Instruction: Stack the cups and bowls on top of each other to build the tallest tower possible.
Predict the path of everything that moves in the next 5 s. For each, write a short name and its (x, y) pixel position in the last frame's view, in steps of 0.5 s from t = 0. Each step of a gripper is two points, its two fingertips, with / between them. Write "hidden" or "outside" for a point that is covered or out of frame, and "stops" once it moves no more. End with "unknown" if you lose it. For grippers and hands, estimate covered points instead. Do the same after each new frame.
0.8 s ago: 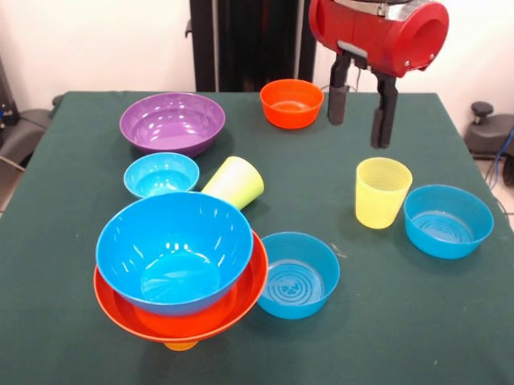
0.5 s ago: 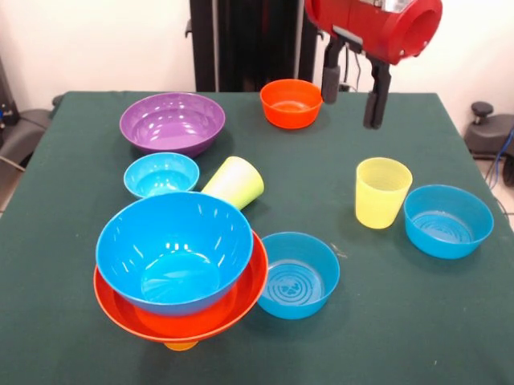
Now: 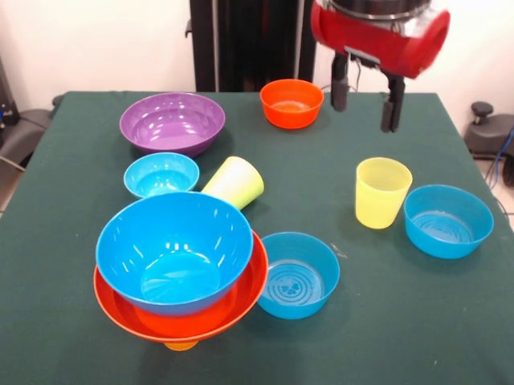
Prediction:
gripper: (380, 129)/(344, 112) (403, 163)/(365, 151) (381, 196)/(347, 183) (359, 233)/(326, 221) (361, 248)/(328, 236) (376, 226)/(342, 216) (387, 212)/(350, 202) (406, 185)/(366, 176) (446, 171)/(404, 164) (455, 177)/(414, 171) (440, 198)/(404, 190)

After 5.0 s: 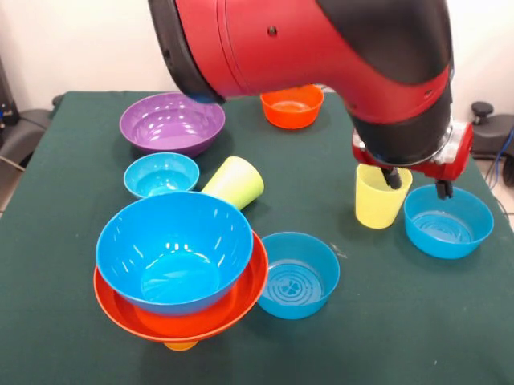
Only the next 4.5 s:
gripper: (440, 198)/(404, 190) (429, 205)/(395, 197) (426, 181)/(393, 174) (446, 163)/(410, 157) (452, 215)/(415, 206) (423, 239)/(389, 226) (430, 176)/(399, 160) (437, 123)/(406, 106) (397, 177)/(372, 155) (414, 195)/(390, 172)

